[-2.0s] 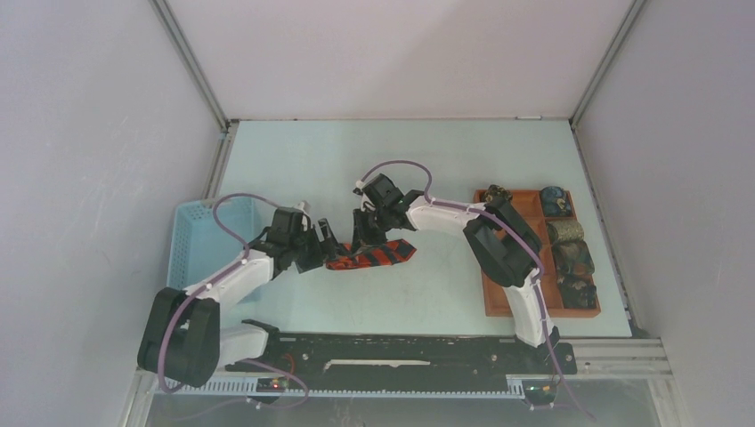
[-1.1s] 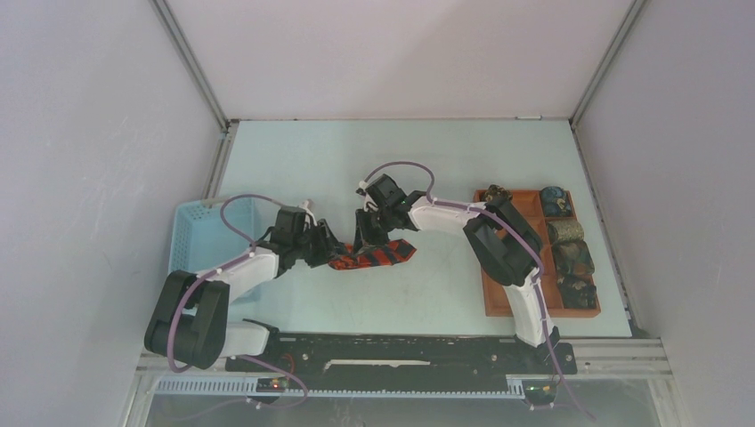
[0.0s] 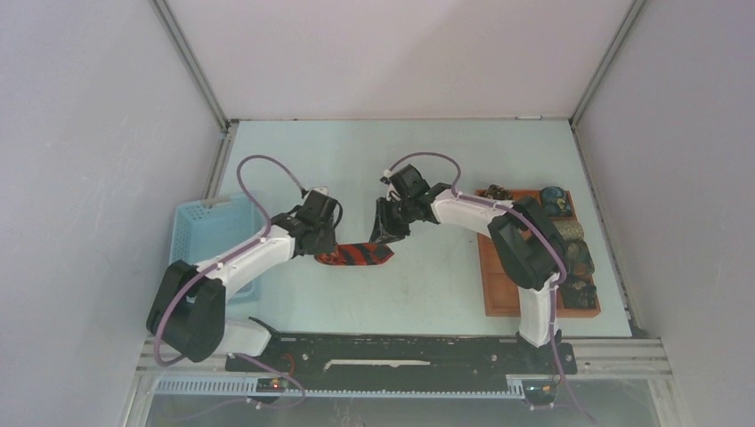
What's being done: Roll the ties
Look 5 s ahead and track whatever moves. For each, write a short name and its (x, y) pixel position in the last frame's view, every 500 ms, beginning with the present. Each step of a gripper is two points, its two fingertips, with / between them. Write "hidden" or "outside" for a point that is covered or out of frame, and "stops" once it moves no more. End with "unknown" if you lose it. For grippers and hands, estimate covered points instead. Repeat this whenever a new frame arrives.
robot's left gripper: (320, 248)/(331, 247) (313, 244)/(325, 246) (318, 243)/(328, 247) (324, 244)/(340, 251) (328, 242)/(352, 250) (315, 233)/(344, 235) (278, 244)/(305, 235) (282, 248)/(307, 239) (286, 251)/(310, 242) (297, 252)/(322, 241) (310, 251)/(333, 240)
robot's right gripper: (372, 242)/(377, 242) (384, 233)/(389, 234) (393, 227)/(398, 228) (395, 222)/(400, 223) (395, 220)/(400, 222) (387, 222)/(392, 223) (347, 231)/(351, 232) (324, 241)/(326, 242) (333, 246)/(334, 246) (339, 246)/(339, 246) (341, 247)/(341, 247)

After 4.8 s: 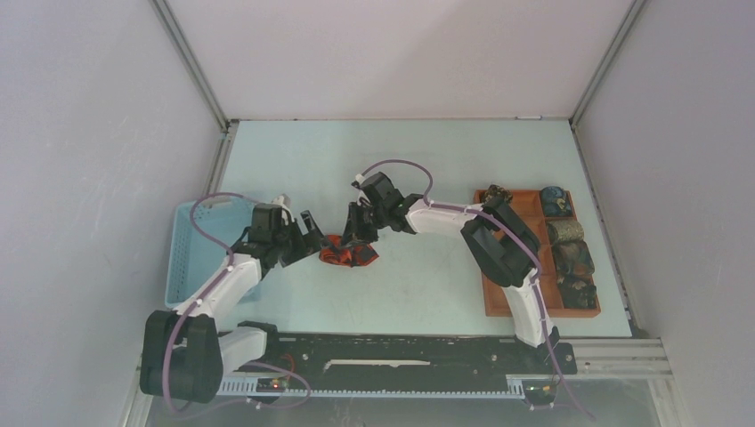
robot's left gripper: (305, 254)/(329, 243) (316, 253)/(338, 242) (326, 251)/(345, 242) (334, 252)/(349, 246) (333, 251)/(349, 248) (333, 251)/(350, 250) (332, 247)/(348, 248) (333, 248)/(354, 254) (329, 249)/(357, 257) (331, 246)/(359, 254) (332, 245)/(358, 250)
robot's right gripper: (340, 247)/(340, 247) (342, 246)/(342, 246) (348, 246)/(348, 246) (355, 245)/(355, 245) (369, 237)/(380, 239) (367, 254)/(385, 258) (362, 251)/(379, 257) (371, 244)/(390, 250) (371, 241)/(389, 246) (368, 235)/(381, 239) (356, 229)/(358, 230)

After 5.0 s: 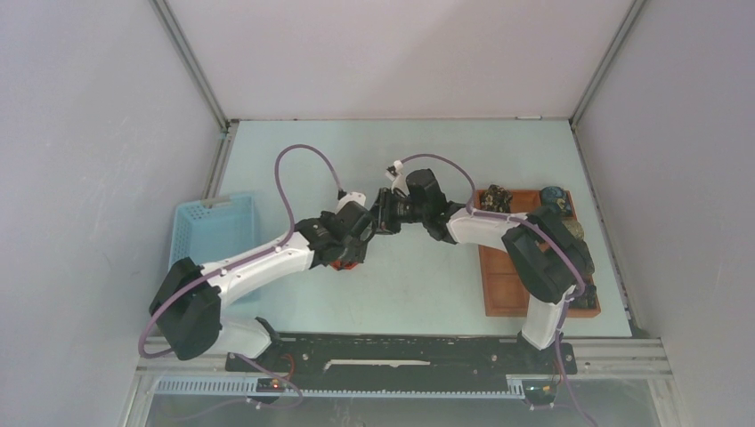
red and navy striped tie: (344, 255) (344, 255) (343, 254) (340, 255) (337, 256) (337, 256) (335, 257) (335, 257) (339, 256) (347, 254) (363, 248)
robot's left gripper: (332, 245)/(357, 250) (336, 251)/(355, 254) (325, 246)/(354, 250) (317, 245)/(348, 245) (318, 251)/(346, 250) (320, 251)/(343, 250) (320, 252)/(342, 251) (320, 253)/(341, 252) (322, 252)/(346, 251) (329, 253)/(353, 251) (332, 250)/(357, 248)
robot's right gripper: (355, 229)/(357, 230) (353, 231)/(354, 231) (358, 237)/(359, 237) (350, 247)/(353, 248) (348, 252)/(351, 253) (347, 255)/(360, 258) (345, 258)/(355, 261) (346, 259)/(348, 260) (348, 259)/(351, 259) (360, 255)/(362, 255) (374, 250)/(376, 251)

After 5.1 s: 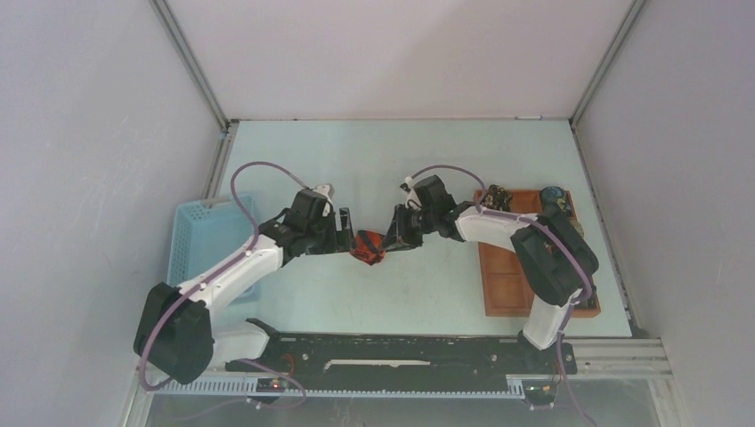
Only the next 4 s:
red and navy striped tie: (368, 247) (398, 231) (471, 215) (496, 221) (500, 228) stops
robot's left gripper: (330, 247)/(356, 245) (317, 238)/(349, 235) (294, 241)/(327, 240) (292, 250)/(325, 250) (293, 247)/(326, 247) stops
robot's right gripper: (381, 248)/(383, 249) (412, 232)/(414, 233) (483, 221)/(485, 223) (509, 228)/(510, 230) (510, 234)/(512, 236) (500, 234)/(502, 236) (498, 238)/(500, 240) (505, 226)/(521, 239) (506, 198)/(536, 208)

